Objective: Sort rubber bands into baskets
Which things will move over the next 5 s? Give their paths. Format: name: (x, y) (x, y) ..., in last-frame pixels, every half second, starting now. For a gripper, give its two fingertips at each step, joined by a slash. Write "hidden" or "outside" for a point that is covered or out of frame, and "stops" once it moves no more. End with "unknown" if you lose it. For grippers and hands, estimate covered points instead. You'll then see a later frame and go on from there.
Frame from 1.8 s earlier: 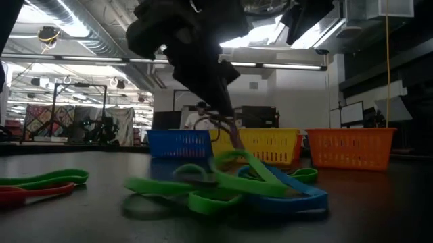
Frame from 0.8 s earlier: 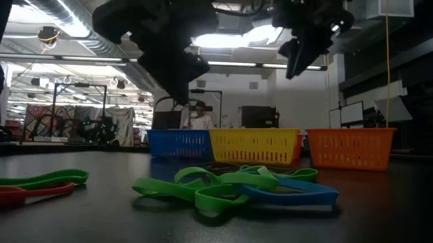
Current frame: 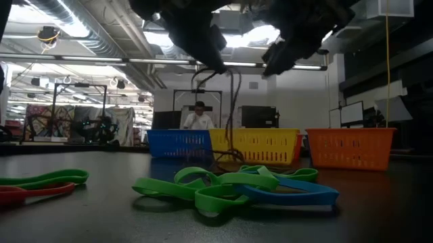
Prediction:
long brown rubber band: (223, 113) (236, 108) (245, 107) (252, 112) (259, 119) (265, 126) (266, 117) (273, 103) (278, 107) hidden hidden
long brown rubber band: (213, 113) (227, 108) (231, 108) (224, 122) (215, 141) (206, 160) (198, 165) stops
robot's left gripper: (220, 70)/(220, 70) (236, 59)/(236, 59) (240, 55)/(240, 55) (224, 68)/(224, 68) (204, 81)/(204, 80) (200, 95)/(196, 92) (196, 95)/(195, 95) (195, 95)/(195, 95) (195, 95)/(195, 95) (197, 112)/(191, 109) (184, 165)/(172, 165)
robot's right gripper: (274, 66)/(266, 74) (262, 70)/(252, 75) (253, 69)/(245, 74) (256, 79)/(256, 80) (270, 96)/(270, 96) (271, 97)/(271, 97) (257, 81)/(257, 81) (268, 83)/(268, 83) (274, 93)/(274, 93) stops

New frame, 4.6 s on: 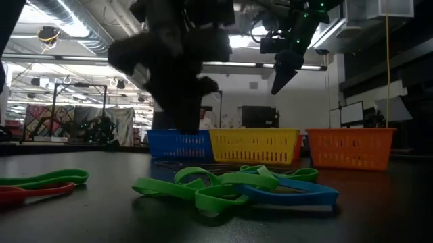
long brown rubber band: (198, 165) (198, 165) (197, 164) (194, 160) (218, 135) (254, 93) (264, 105) hidden hidden hidden hidden
robot's left gripper: (194, 130)/(185, 129) (182, 167)/(169, 167) (175, 177)/(161, 178) (168, 173)/(168, 173) (206, 110)/(206, 110) (255, 71)/(255, 71) (257, 83)/(257, 83) (261, 112)/(262, 113) (253, 105)/(256, 105) (219, 86)/(217, 83) (216, 76)/(211, 73)
robot's right gripper: (273, 93)/(273, 93) (273, 93)/(273, 93) (273, 93)/(273, 93) (273, 93)/(273, 93) (273, 93)/(273, 93) (279, 95)/(279, 96) (279, 95)/(280, 96) (277, 91)/(277, 94) (275, 70)/(270, 78) (296, 69)/(281, 76) (345, 141)/(313, 140)

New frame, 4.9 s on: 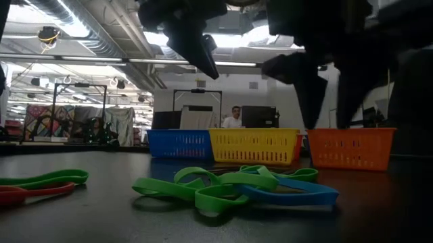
green rubber band: (280, 173) (280, 173) (280, 173) (280, 173) (278, 173) (279, 166) (287, 128) (295, 91) (312, 97) (332, 126) hidden
robot's left gripper: (216, 77)/(212, 73) (216, 76)/(211, 72) (212, 78)/(206, 74) (203, 81)/(197, 77) (179, 80)/(168, 75) (166, 73)/(155, 67) (161, 43)/(150, 36) (168, 37)/(159, 29) (194, 18)/(185, 11) (204, 29)/(198, 22) (226, 92)/(220, 88)
robot's right gripper: (339, 126)/(310, 128) (324, 151)/(292, 147) (328, 163)/(293, 160) (327, 172)/(292, 167) (335, 188)/(303, 185) (301, 177)/(298, 176) (260, 90)/(259, 90) (292, 57)/(292, 57) (317, 97)/(317, 97) (334, 119)/(334, 119) (322, 120)/(319, 120)

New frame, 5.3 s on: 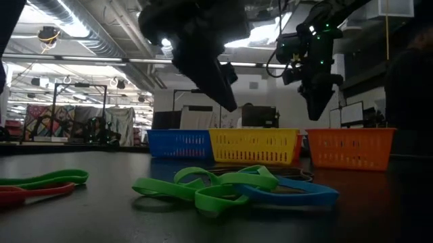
long brown rubber band: (247, 169) (247, 169) (247, 169) (250, 134) (255, 75) (259, 95) (262, 121) hidden hidden hidden hidden
robot's left gripper: (232, 105)/(225, 97) (238, 161)/(230, 159) (238, 179)/(234, 180) (246, 96)/(246, 96) (257, 28)/(257, 28) (258, 70)/(258, 70) (266, 104)/(266, 104) (262, 105)/(268, 104) (239, 95)/(242, 92) (205, 74)/(205, 70) (204, 67)/(203, 62)
robot's right gripper: (315, 119)/(312, 119) (313, 119)/(310, 119) (310, 118)/(308, 119) (308, 115)/(305, 117) (308, 111)/(302, 113) (322, 105)/(312, 106) (316, 89)/(303, 91) (296, 83)/(284, 86) (299, 110)/(284, 113) (323, 164)/(298, 163) (317, 190)/(303, 188)

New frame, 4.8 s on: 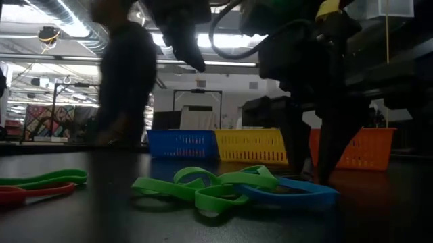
thin dark rubber band: (288, 175) (288, 175) (273, 127) (269, 114) (271, 121) hidden hidden hidden hidden hidden hidden
green rubber band: (41, 179) (41, 179) (41, 179) (41, 179) (41, 179) (41, 179) (41, 179) (41, 179) (41, 179) (96, 147) (170, 109)
robot's left gripper: (204, 70)/(203, 65) (191, 67)/(188, 60) (145, 62)/(135, 53) (136, 50)/(124, 38) (133, 45)/(123, 31) (126, 43)/(117, 22) (111, 82)/(104, 64) (91, 144)/(80, 131) (63, 184)/(44, 178) (68, 175)/(66, 175) (179, 100)/(179, 100)
robot's right gripper: (323, 188)/(298, 185) (310, 172)/(307, 172) (279, 96)/(278, 96) (270, 94)/(269, 94) (274, 103)/(274, 103) (266, 102)/(265, 103) (266, 102)/(263, 104) (265, 102)/(262, 104) (265, 102)/(262, 104) (261, 97)/(259, 102) (251, 70)/(248, 82)

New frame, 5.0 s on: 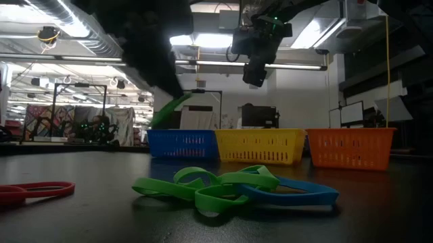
green rubber band: (170, 109) (196, 99) (206, 97) (207, 92) (211, 91) (215, 90) (239, 94) (292, 107) (334, 124) hidden hidden
robot's left gripper: (179, 100)/(179, 100) (211, 85)/(211, 85) (214, 84)/(214, 84) (216, 81)/(216, 81) (220, 75)/(220, 75) (220, 76)/(220, 76) (219, 76)/(221, 75) (212, 84)/(215, 83) (212, 85)/(215, 83) (202, 81)/(198, 71) (132, 78)/(107, 55)
robot's right gripper: (251, 70)/(248, 82) (234, 60)/(230, 72) (220, 78)/(222, 84) (220, 73)/(221, 81) (222, 74)/(223, 81) (224, 78)/(224, 79) (250, 89)/(250, 89) (294, 91)/(294, 91) (340, 119)/(340, 119) (325, 131)/(325, 131) (325, 130)/(325, 132)

